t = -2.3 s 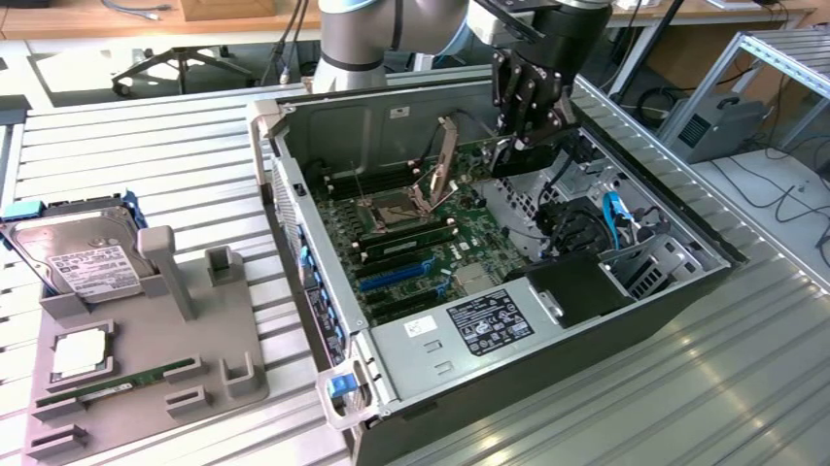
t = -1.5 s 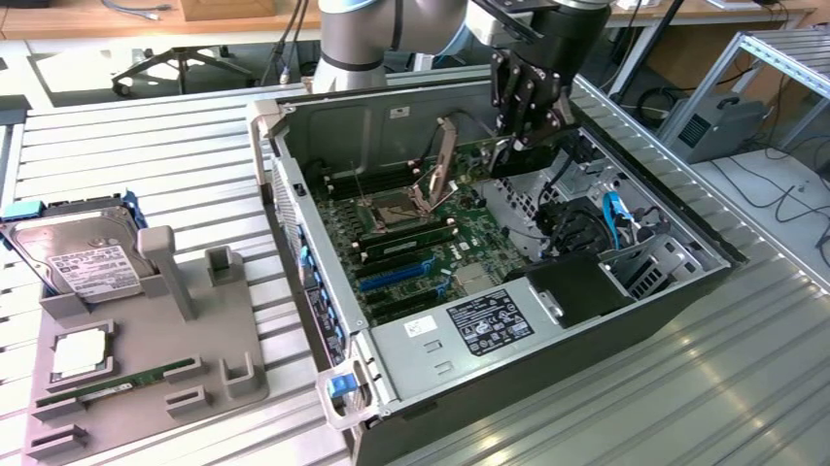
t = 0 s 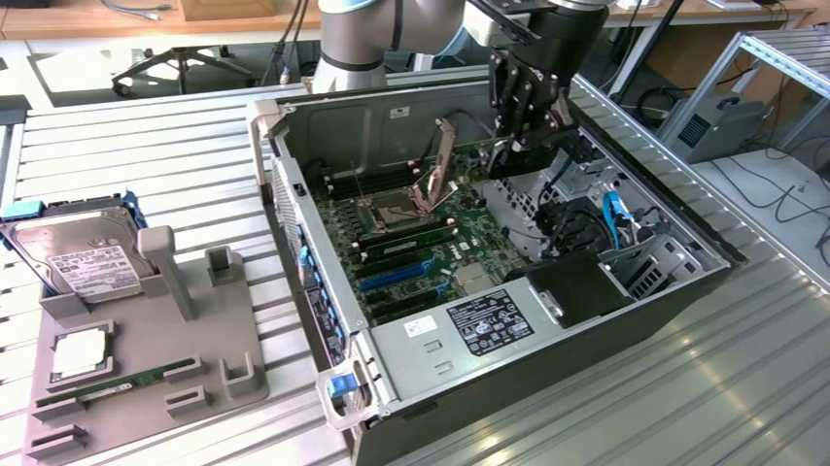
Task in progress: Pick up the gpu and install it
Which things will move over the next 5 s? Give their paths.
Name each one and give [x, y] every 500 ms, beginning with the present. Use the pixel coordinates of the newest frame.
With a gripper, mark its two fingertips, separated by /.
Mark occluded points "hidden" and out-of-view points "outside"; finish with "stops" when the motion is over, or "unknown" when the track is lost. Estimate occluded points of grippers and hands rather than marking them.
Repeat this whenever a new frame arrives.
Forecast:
graphics card with metal bracket: [493, 159] [489, 162] [487, 164] [486, 164] [485, 165] [484, 166] [484, 167] [483, 168] [478, 172] [474, 175] [472, 178]
gripper: [500, 148]/[507, 158] [493, 152]/[500, 162] [492, 153]/[499, 162] [492, 153]/[498, 163] [491, 154]/[498, 164] [490, 155]/[497, 165] [489, 156]/[496, 166] [489, 156]/[495, 166] [485, 158]/[492, 169] [480, 163]/[487, 173] [478, 166]/[485, 176]

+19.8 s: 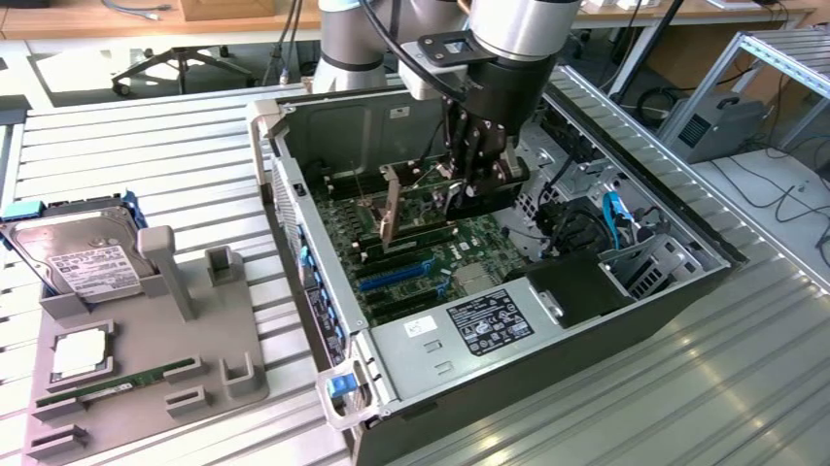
graphics card with metal bracket: [450, 202] [449, 202] [448, 202] [446, 204] [445, 206] [444, 208] [442, 210] [442, 211] [442, 213] [434, 216] [434, 216]
gripper: [458, 189]/[465, 200] [456, 190]/[463, 201] [455, 191]/[462, 202] [454, 191]/[461, 203] [453, 192]/[460, 203] [453, 193]/[459, 204] [449, 198]/[456, 209] [449, 199]/[456, 210] [449, 200]/[455, 211] [442, 204]/[448, 215] [441, 205]/[447, 216]

